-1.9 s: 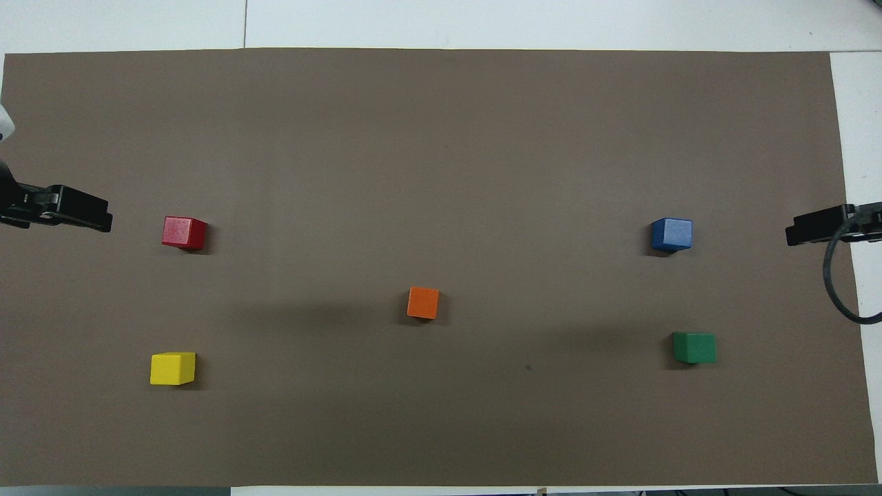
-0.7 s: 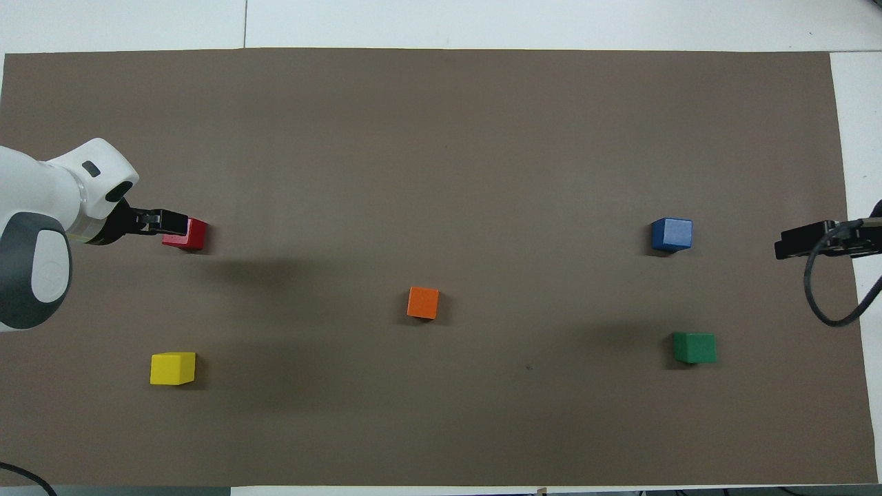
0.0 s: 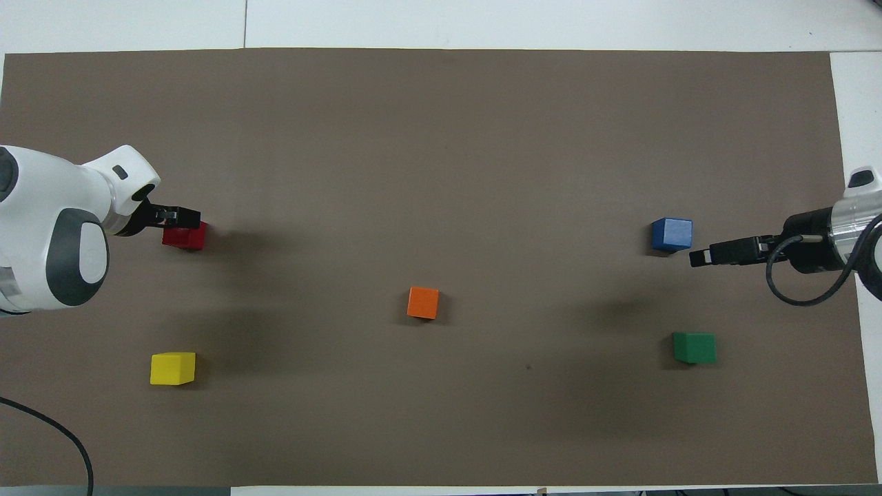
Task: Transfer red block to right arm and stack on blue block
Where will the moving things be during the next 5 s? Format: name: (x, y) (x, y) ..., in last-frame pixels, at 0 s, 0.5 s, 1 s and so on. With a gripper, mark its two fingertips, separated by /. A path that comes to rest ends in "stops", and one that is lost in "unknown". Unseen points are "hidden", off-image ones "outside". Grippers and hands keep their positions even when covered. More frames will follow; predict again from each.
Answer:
red block: (185, 233) (181, 234) (174, 240) (219, 249) (316, 270) (367, 272) (383, 290) (394, 301) stops
robot's left gripper: (186, 220)/(135, 217) (191, 229)/(159, 228) (188, 223)/(160, 238) (259, 241)/(239, 277) (335, 250)/(326, 294) (392, 257)/(393, 301) (383, 274)/(385, 316) (394, 282)/(398, 325) (394, 283)/(399, 325) (394, 282)/(398, 325) (332, 239)/(345, 314)
robot's right gripper: (732, 258)/(695, 259) (655, 258)/(641, 260) (588, 280)/(596, 280) (483, 293)/(504, 288) (441, 304)/(477, 297) (396, 328)/(434, 319) (393, 309)/(432, 299) (385, 302)/(421, 293) (381, 300)/(411, 292) (381, 299)/(403, 293) (380, 296)/(402, 290)

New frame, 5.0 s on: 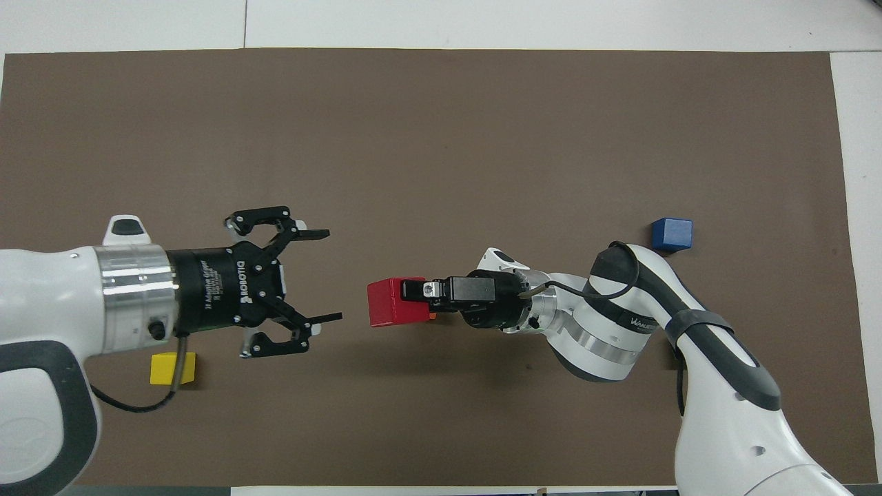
red block: (400, 302) (433, 292) (531, 295) (628, 282) (685, 250) (704, 233) (693, 229) (687, 228) stops
robot's left gripper: (323, 236)/(336, 312) (226, 224)/(225, 295) (154, 221)/(113, 277) (105, 258)/(25, 278) (91, 254)/(3, 261) (119, 242)/(33, 245) (112, 224)/(27, 225) (100, 223)/(19, 224) (103, 220)/(24, 222) stops
robot's right gripper: (380, 296)/(403, 290) (421, 283)/(429, 276) (529, 295)/(522, 297) (655, 280)/(634, 286) (732, 242)/(697, 246) (717, 218)/(683, 220) (705, 220)/(673, 218) (700, 222)/(668, 220) (701, 220)/(669, 217) (719, 224)/(667, 219) (753, 207)/(693, 208)

